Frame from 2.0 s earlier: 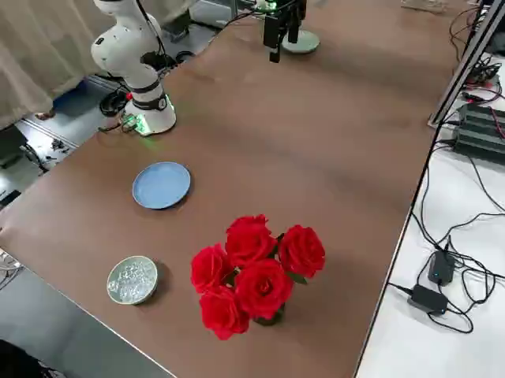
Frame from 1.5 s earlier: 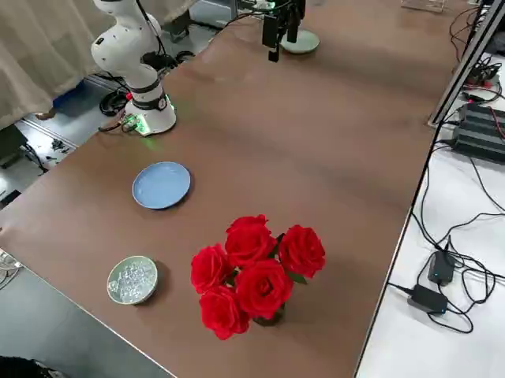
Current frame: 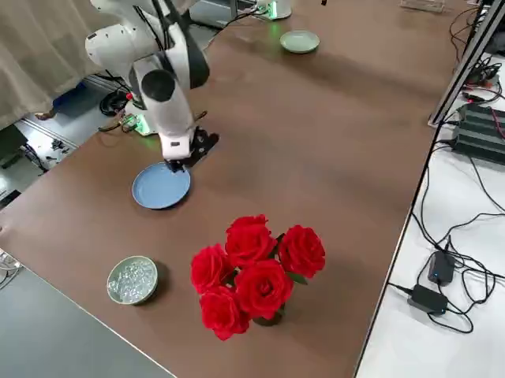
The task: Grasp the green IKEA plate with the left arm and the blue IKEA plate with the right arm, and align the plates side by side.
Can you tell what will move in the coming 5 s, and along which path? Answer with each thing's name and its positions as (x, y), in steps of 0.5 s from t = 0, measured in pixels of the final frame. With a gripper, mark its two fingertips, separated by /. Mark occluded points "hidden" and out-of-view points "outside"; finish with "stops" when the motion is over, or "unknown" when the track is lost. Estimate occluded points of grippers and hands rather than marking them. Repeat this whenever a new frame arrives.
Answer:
blue plate: (161, 185) (161, 185) (169, 184) (182, 177) (196, 169) (213, 154) (230, 138) (247, 122) (260, 117) (273, 111) (276, 111)
green plate: (300, 41) (300, 41) (299, 42) (305, 45) (312, 48) (317, 53) (321, 59) (325, 65) (322, 72) (319, 79) (317, 81)
robot's left gripper: (324, 4)/outside (302, 34)/(310, 26) (296, 51)/(305, 42) (304, 58)/(311, 50) (313, 70)/(320, 63) (315, 77)/(321, 69) (316, 81)/(322, 73) (314, 86)/(319, 78) (311, 93)/(315, 85) (301, 97)/(306, 91) (297, 97)/(302, 92)
robot's right gripper: (182, 170)/(201, 151) (166, 187)/(184, 170) (181, 184)/(197, 167) (196, 182)/(211, 164) (220, 170)/(234, 152) (238, 158)/(251, 140) (254, 142)/(267, 125) (268, 125)/(281, 110) (281, 119)/(294, 103) (292, 118)/(305, 103) (294, 119)/(307, 104)

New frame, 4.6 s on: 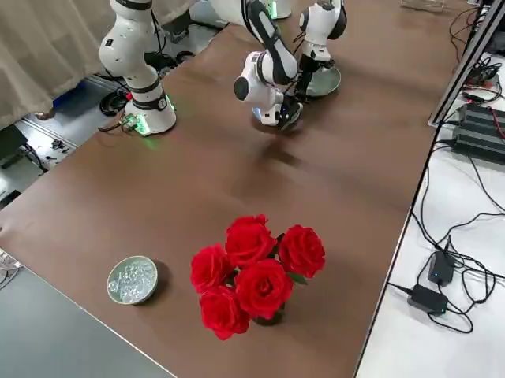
blue plate: (275, 110) (276, 111) (277, 113) (282, 116) (290, 117) (294, 112) (297, 106) stops
robot's left gripper: (298, 97)/(303, 91) (297, 97)/(302, 92) (297, 97)/(303, 92) (306, 94)/(311, 89) (308, 75)/(315, 66) (328, 43)/(335, 32) (361, 4)/outside outside outside outside outside
robot's right gripper: (293, 118)/(306, 103) (294, 119)/(308, 104) (295, 119)/(309, 103) (296, 113)/(310, 97) (303, 108)/(316, 93) (307, 101)/(320, 86) (305, 93)/(318, 78) (306, 98)/(320, 83) (309, 93)/(324, 77) (335, 86)/(348, 66) (359, 86)/(370, 62)

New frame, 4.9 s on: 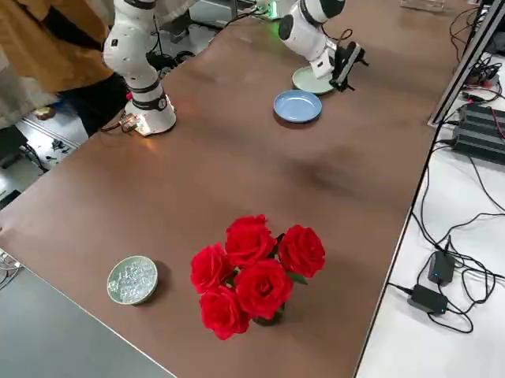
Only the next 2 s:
robot's right gripper: (353, 88)/(365, 65) (370, 93)/(374, 65) (337, 110)/(338, 82) (296, 103)/(305, 79) (272, 70)/(288, 49)

